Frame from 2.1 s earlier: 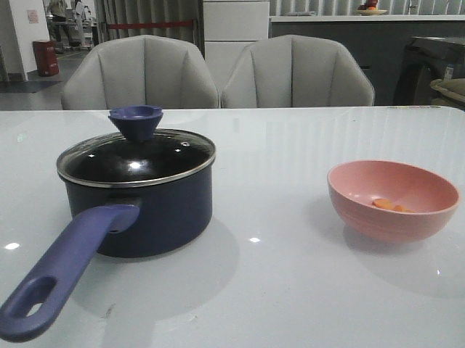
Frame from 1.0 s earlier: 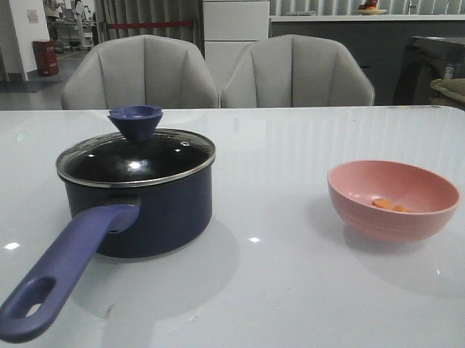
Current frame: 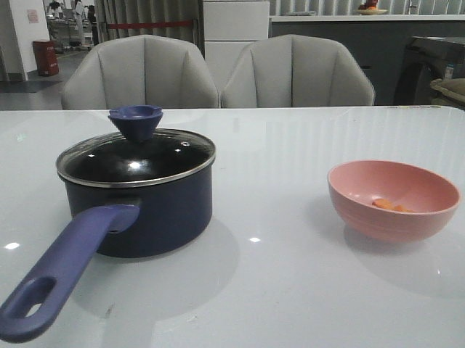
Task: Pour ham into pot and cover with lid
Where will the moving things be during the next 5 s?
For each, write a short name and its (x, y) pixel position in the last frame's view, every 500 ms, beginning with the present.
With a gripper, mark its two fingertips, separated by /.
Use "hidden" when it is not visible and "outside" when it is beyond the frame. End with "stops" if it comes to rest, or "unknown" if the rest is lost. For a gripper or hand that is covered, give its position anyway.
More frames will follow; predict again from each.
robot's left gripper: outside outside outside outside outside (23, 48)/(94, 28) (109, 64)/(171, 48) (136, 104)/(196, 92) (136, 118)/(196, 107) (136, 128)/(190, 120) (150, 123)/(188, 117)

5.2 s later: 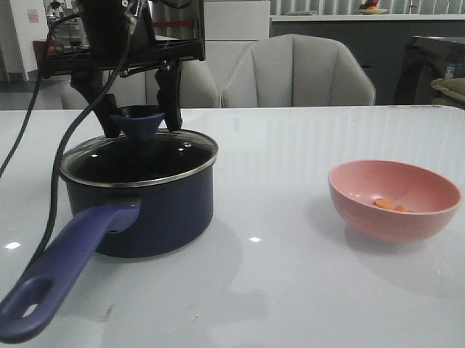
glass lid with blue knob: (139, 152) (137, 145) (124, 128) (59, 101) (7, 116) (1, 166) (3, 205) (4, 214) stops
robot's left gripper: (151, 123)/(188, 116) (150, 120)/(187, 113) (136, 82)/(174, 75) (51, 57)/(91, 54) outside outside outside outside outside outside outside

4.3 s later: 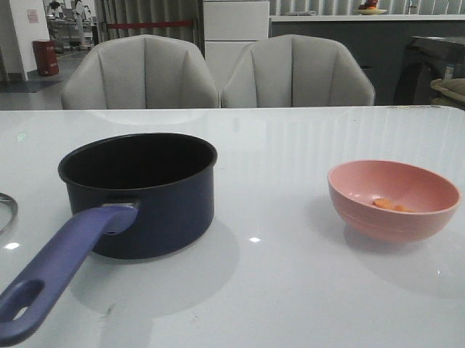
pink bowl: (393, 201) (393, 201) (393, 201) (393, 201) (393, 201) (393, 201) (393, 201) (393, 201) (397, 200) (394, 184) (354, 127)
orange ham slices: (392, 209) (392, 209) (392, 209) (392, 209) (392, 209) (392, 209) (392, 209) (392, 209) (395, 208) (390, 193) (352, 139)
robot's right gripper: outside outside outside outside outside outside outside outside (451, 194)/outside (444, 211)/(461, 215) (411, 144)/(428, 147)

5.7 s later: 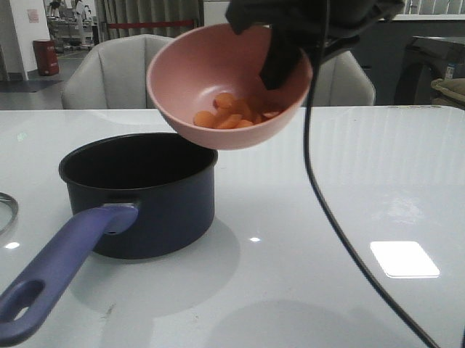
pink bowl: (229, 86) (160, 57) (107, 38) (113, 55) (118, 72) (122, 65) (126, 30) (145, 25) (174, 51) (245, 72) (341, 120)
orange ham slices: (235, 114) (168, 91) (116, 77) (122, 98) (127, 118) (132, 114) (133, 94) hidden hidden hidden hidden
robot's right gripper: (278, 75)/(294, 73) (183, 37)/(199, 36) outside (174, 3)/outside (149, 46)/(161, 33) (149, 40)/(161, 26) outside outside (187, 71)/(202, 68) (284, 70)/(298, 70) (408, 110)/(423, 110)

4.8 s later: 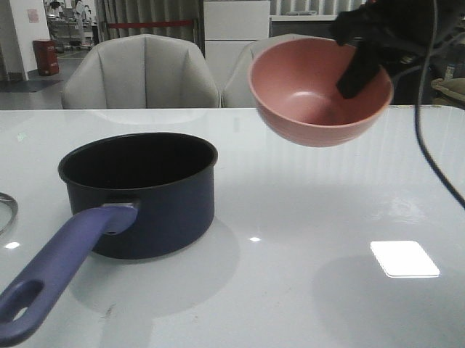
pink bowl: (320, 92) (364, 151) (389, 191) (392, 197) stops
robot's right gripper: (356, 91)/(370, 90) (436, 154)/(452, 155) (429, 192)/(446, 193) (427, 168)/(462, 167) outside outside outside stops

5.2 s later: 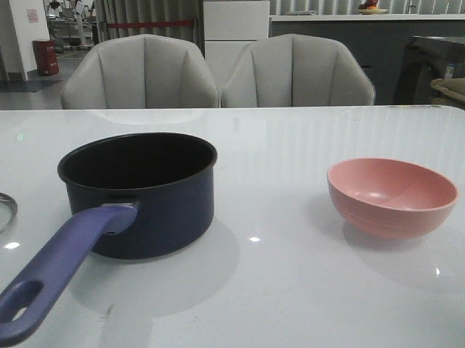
glass lid with blue knob: (4, 214) (4, 214) (4, 214) (4, 214) (5, 213) (7, 212) (6, 182) (25, 143) (69, 112) (119, 125) (126, 136)
robot's left gripper: outside outside outside outside outside outside outside outside (53, 64)/(90, 61) (121, 92)/(154, 91) (133, 105)/(166, 104)

